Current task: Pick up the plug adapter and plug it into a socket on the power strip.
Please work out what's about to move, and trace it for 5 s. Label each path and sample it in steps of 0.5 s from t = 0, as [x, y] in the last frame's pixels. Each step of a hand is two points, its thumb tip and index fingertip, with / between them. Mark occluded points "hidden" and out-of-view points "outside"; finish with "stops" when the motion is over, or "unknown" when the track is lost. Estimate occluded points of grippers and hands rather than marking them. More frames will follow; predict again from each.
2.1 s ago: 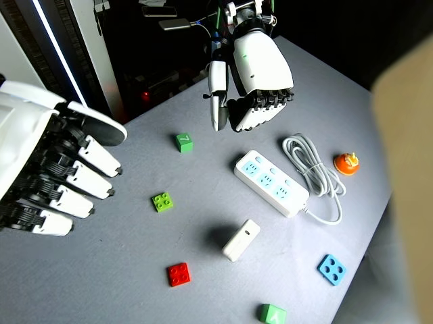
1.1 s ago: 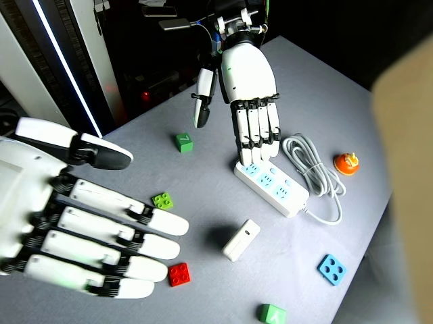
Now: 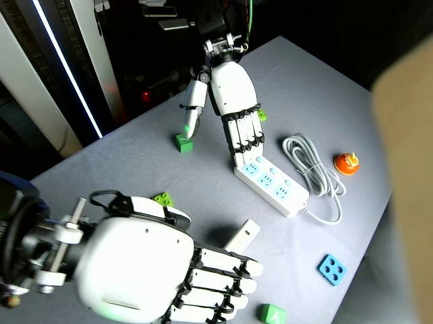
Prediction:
white plug adapter: [242, 240] [242, 240] [242, 240] [242, 240] [242, 240] [242, 240] [242, 240] [242, 240] [240, 235] [238, 230] hidden
left robot hand: [190, 222]/[262, 269] [201, 222]/[265, 262] [218, 218]/[278, 252] [223, 222]/[280, 250] [230, 222]/[284, 250] [232, 223]/[285, 252] [231, 222]/[281, 251] [230, 221]/[278, 248] [229, 222]/[267, 243] [229, 222]/[256, 237] [240, 209]/[267, 222]

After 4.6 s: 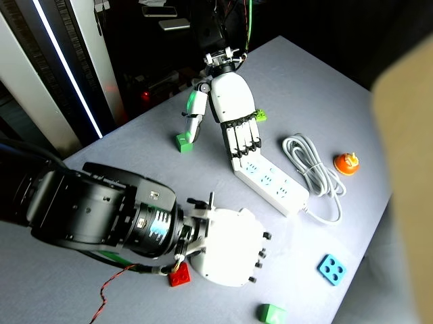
left robot hand: [229, 222]/[254, 236] [243, 206]/[271, 218] [251, 199]/[280, 211] [260, 190]/[289, 202] [267, 183]/[296, 194] [272, 178]/[300, 190] [277, 174]/[305, 186] [278, 174]/[304, 186] [276, 177]/[302, 189] [276, 179]/[302, 191] [277, 180]/[302, 192]

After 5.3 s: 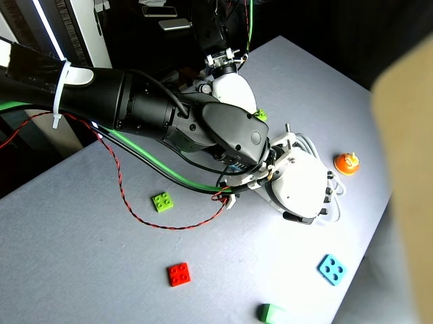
left robot hand: [277, 178]/[303, 191] [275, 178]/[300, 190] [274, 179]/[300, 191] [273, 180]/[299, 192] [273, 182]/[298, 194] [273, 182]/[298, 194] [273, 181]/[306, 193] [273, 179]/[316, 192] [274, 177]/[326, 190] [268, 183]/[318, 203] [243, 198]/[284, 231]
right robot hand: [190, 143]/[237, 171] [190, 143]/[237, 171] [190, 143]/[237, 171] [190, 143]/[237, 171] [191, 143]/[238, 171] [192, 143]/[239, 170] [194, 143]/[241, 169] [196, 142]/[244, 168] [198, 142]/[246, 168] [212, 140]/[261, 165] [227, 141]/[275, 162]

